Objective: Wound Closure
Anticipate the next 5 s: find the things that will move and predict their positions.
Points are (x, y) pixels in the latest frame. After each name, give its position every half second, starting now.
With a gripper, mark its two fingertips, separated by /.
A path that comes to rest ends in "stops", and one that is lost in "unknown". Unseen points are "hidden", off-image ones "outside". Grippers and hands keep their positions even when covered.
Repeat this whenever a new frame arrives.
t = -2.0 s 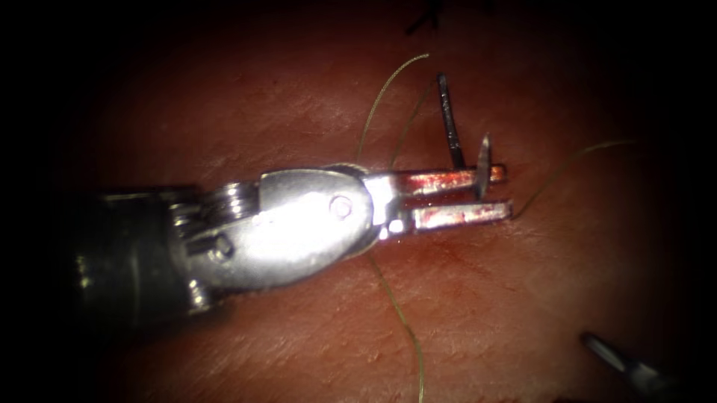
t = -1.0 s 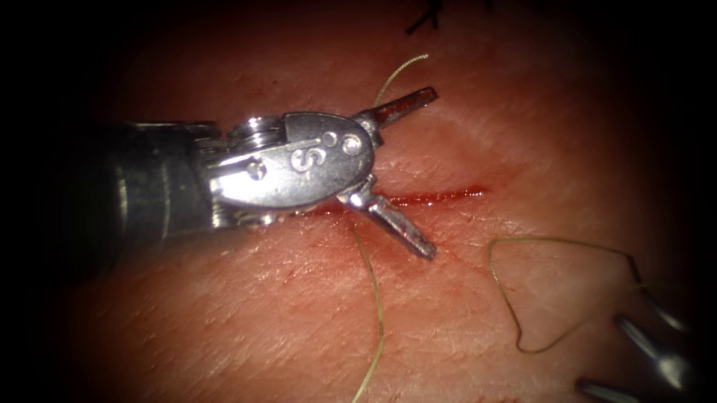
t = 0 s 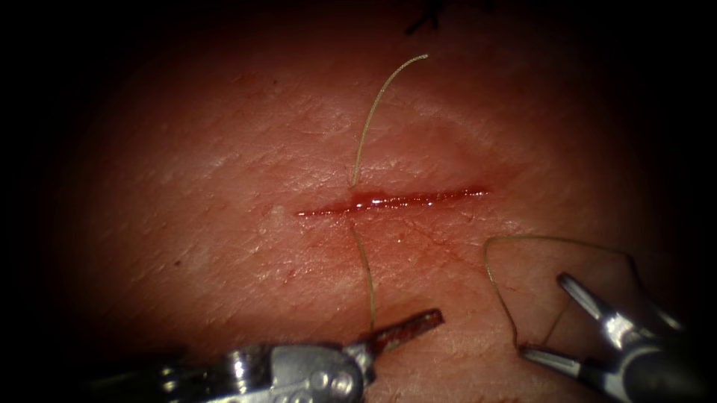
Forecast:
green suture thread: (427, 273) (425, 273) (425, 273) (415, 265) (403, 250) (402, 248) (405, 257) (409, 266) stops
left gripper: (441, 317)/(414, 402) (357, 311)/(359, 402) (360, 342)/(364, 382) (359, 294)/(359, 305) (379, 209)/(378, 220) (393, 186)/(392, 195) (375, 204)/(373, 213) (357, 221)/(355, 229) (357, 220)/(355, 229) (355, 225)/(353, 234) (354, 232)/(352, 241)
right gripper: (561, 276)/(521, 351) (547, 285)/(507, 359) (543, 292)/(502, 366) (530, 310)/(489, 384) (478, 314)/(438, 391) (399, 281)/(365, 362) (363, 241)/(337, 320) (368, 207)/(351, 268) (359, 203)/(353, 240) (356, 202)/(353, 242) (359, 197)/(357, 242)

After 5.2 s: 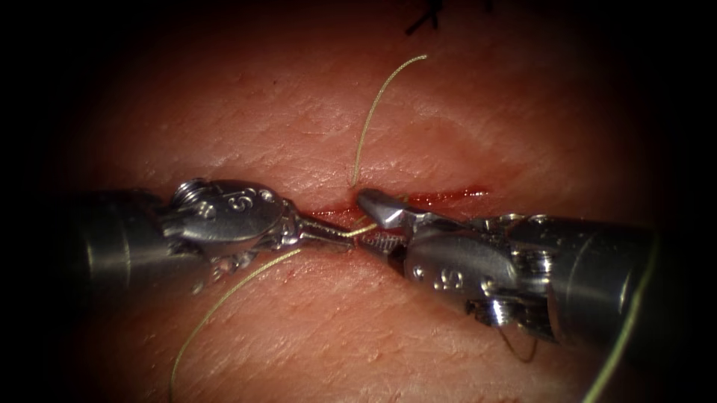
green suture thread: (410, 271) (410, 271) (414, 269) (417, 269) (413, 269) (406, 264) (398, 257) (395, 261) (398, 267) (401, 273) (403, 273)
left gripper: (354, 235)/(352, 244) (337, 207)/(356, 247) (266, 196)/(297, 316) (239, 257)/(264, 365) (247, 269)/(257, 317) (245, 259)/(246, 271) (228, 235)/(229, 246) (224, 256)/(225, 267) (234, 283)/(236, 295) (246, 300)/(249, 313) (256, 289)/(259, 302)
right gripper: (360, 196)/(358, 241) (362, 208)/(362, 218) (373, 200)/(372, 210) (379, 203)/(378, 213) (380, 203)/(375, 239) (396, 231)/(382, 290) (443, 318)/(424, 384) (602, 319)/(594, 390) (609, 176)/(589, 255) (480, 144)/(469, 186) (354, 157)/(352, 169)

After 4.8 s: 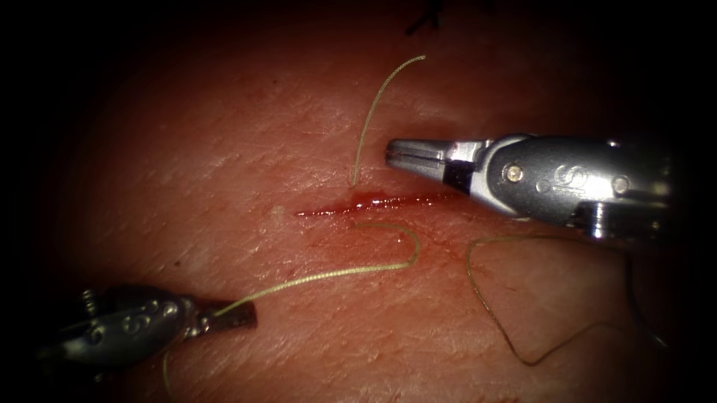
green suture thread: (403, 275) (404, 269) (406, 263) (408, 266) (407, 266) (406, 266) (403, 267) (397, 268) (390, 268) stops
left gripper: (253, 308)/(257, 321) (273, 253)/(275, 267) (334, 190)/(334, 203) (344, 205)/(344, 216) (345, 218)/(345, 230) (346, 231)/(347, 243) (340, 234)/(341, 246) (323, 223)/(324, 235) (307, 213)/(307, 224) (301, 197)/(301, 209) (303, 179)/(302, 191)
right gripper: (389, 147)/(387, 159) (319, 177)/(317, 189) (316, 221)/(315, 232) (313, 231)/(310, 246) (318, 197)/(305, 234) (322, 163)/(300, 221) (318, 154)/(294, 219) (300, 180)/(286, 233) (283, 206)/(279, 247) (276, 217)/(275, 253) (277, 220)/(274, 254)

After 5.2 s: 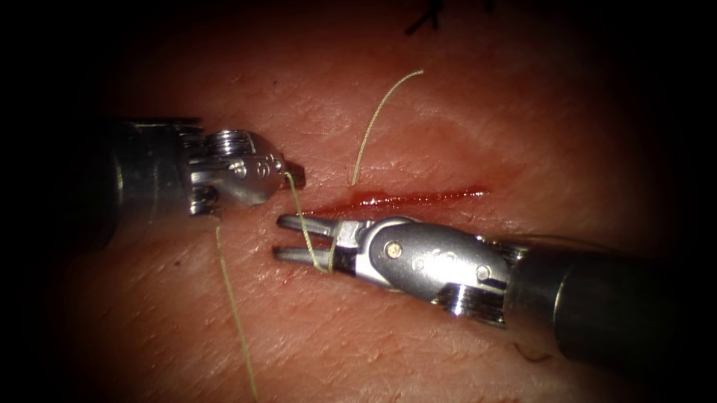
green suture thread: (388, 262) (389, 262) (393, 260) (393, 265) (395, 265) (401, 264) (405, 267) (400, 268) (393, 270) (380, 266) (357, 250)
left gripper: (304, 171)/(303, 184) (317, 175)/(316, 187) (329, 181)/(328, 193) (336, 190)/(336, 202) (336, 192)/(336, 204) (344, 201)/(344, 214) (353, 222)/(353, 235) (354, 229)/(354, 242) (348, 224)/(348, 238) (327, 180)/(326, 193) (317, 105)/(315, 118)
right gripper: (278, 221)/(273, 254) (282, 209)/(274, 239) (299, 183)/(294, 225) (317, 166)/(292, 230) (331, 152)/(300, 218) (362, 141)/(329, 191) (383, 142)/(348, 179) (365, 142)/(328, 174) (345, 152)/(322, 172) (339, 181)/(331, 190) (335, 203)/(326, 212)

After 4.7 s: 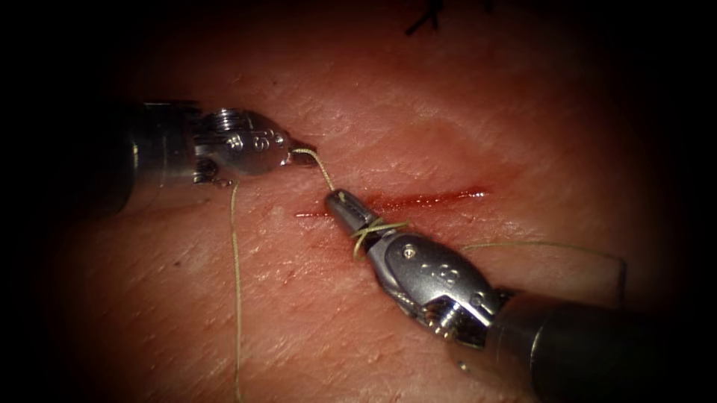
curved suture needle: (629, 310) (624, 315) (623, 322) (621, 324) (618, 324) (615, 325) stops
green suture thread: (372, 262) (347, 242) (342, 223) (342, 220) (344, 221) (342, 222) (334, 224) (325, 231) (325, 254) (343, 267) (352, 271)
left gripper: (316, 151)/(315, 163) (318, 75)/(315, 87) outside outside outside outside outside (286, 43)/(283, 54) (268, 150)/(266, 163) (289, 210)/(288, 223) (307, 212)/(305, 223)
right gripper: (335, 191)/(327, 200) (335, 210)/(326, 219) (340, 244)/(331, 253) (339, 265)/(330, 274) (337, 284)/(327, 292) (344, 302)/(331, 321) (363, 322)/(344, 367) (379, 299)/(358, 361) (356, 171)/(349, 206) (317, 148)/(315, 158) (306, 159)/(305, 170)

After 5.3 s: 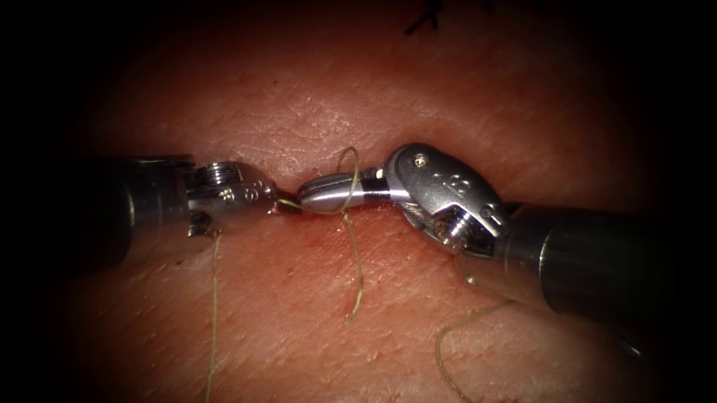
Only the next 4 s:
green suture thread: (350, 275) (355, 275) (352, 275) (357, 281) (358, 285) (358, 289) (358, 295) (371, 298) (383, 303)
left gripper: (305, 201)/(301, 213) (316, 207)/(313, 218) (309, 198)/(305, 209) (307, 208)/(304, 220) (307, 210)/(305, 223) (303, 231)/(301, 244) (296, 283)/(296, 296) (300, 354)/(302, 368) outside
right gripper: (299, 191)/(301, 203) (310, 203)/(318, 218) (296, 222)/(333, 261) (318, 250)/(372, 287) (337, 285)/(380, 310) (349, 295)/(367, 305) (354, 250)/(366, 256) (354, 182)/(364, 191) (350, 152)/(359, 161)

